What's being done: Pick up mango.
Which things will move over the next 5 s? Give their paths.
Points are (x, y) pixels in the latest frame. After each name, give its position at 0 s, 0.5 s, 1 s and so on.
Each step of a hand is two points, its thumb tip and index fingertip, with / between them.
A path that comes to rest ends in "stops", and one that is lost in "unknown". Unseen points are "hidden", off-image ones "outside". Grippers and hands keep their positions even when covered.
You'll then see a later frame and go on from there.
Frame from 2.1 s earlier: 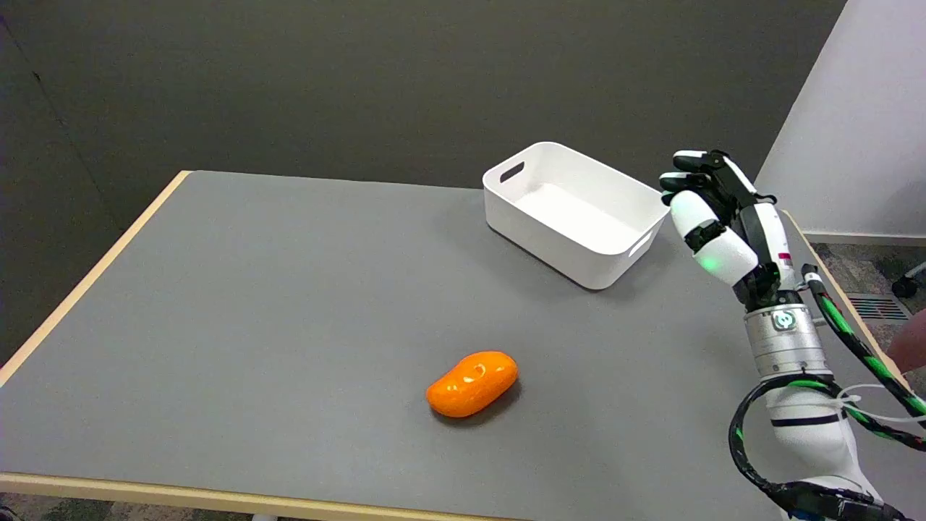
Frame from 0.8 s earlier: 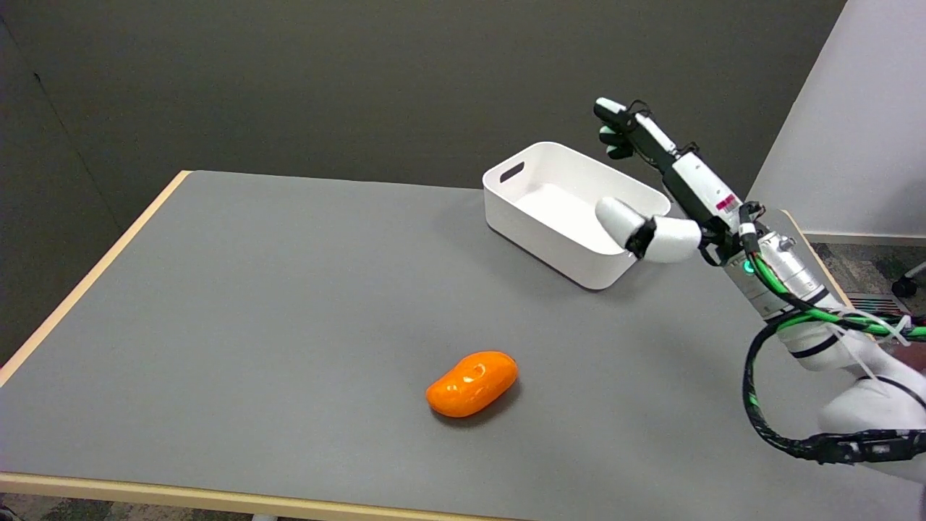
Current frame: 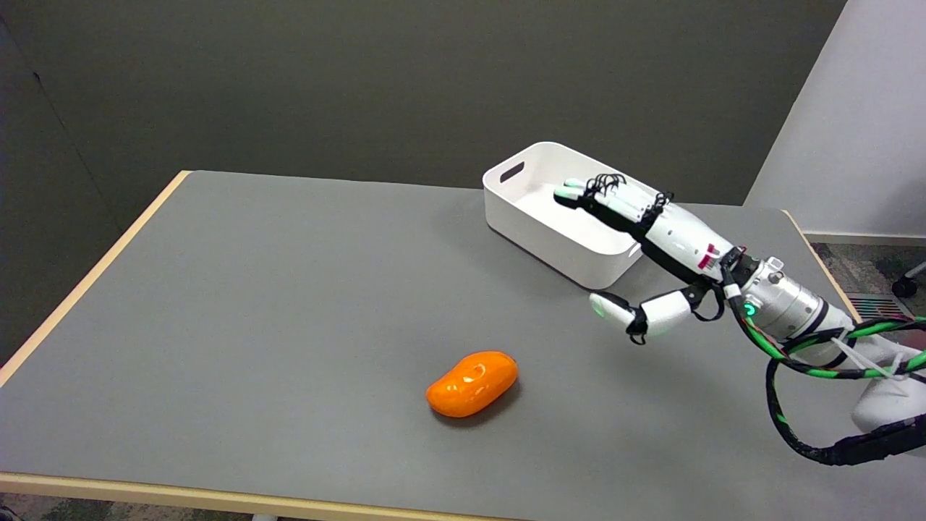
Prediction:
five-fingered robot hand: (590, 297)/(554, 194) (586, 310)/(547, 222) (566, 330)/(525, 247) (544, 327)/(499, 246) (534, 285)/(492, 200) (548, 261)/(511, 172) (557, 256)/(522, 169) (553, 281)/(515, 197) (536, 335)/(492, 258) (527, 368)/(480, 301) (495, 402)/(447, 336)

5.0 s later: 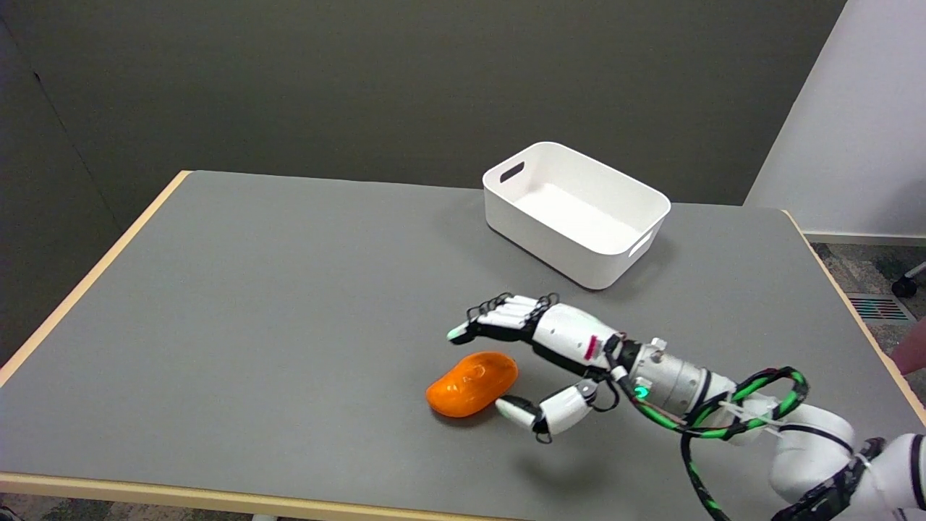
orange mango: (472, 384) (472, 384) (472, 384) (472, 384) (472, 384) (472, 384) (471, 386) (470, 389) (480, 397) (488, 375) (506, 275)
five-fingered robot hand: (495, 402)/(447, 336) (451, 423)/(398, 359) (442, 422)/(384, 364) (452, 414)/(394, 359) (468, 411)/(412, 357) (474, 413)/(420, 357) (472, 418)/(419, 362) (470, 424)/(418, 369) (466, 439)/(441, 385) (463, 412)/(449, 366) (476, 308)/(472, 262)

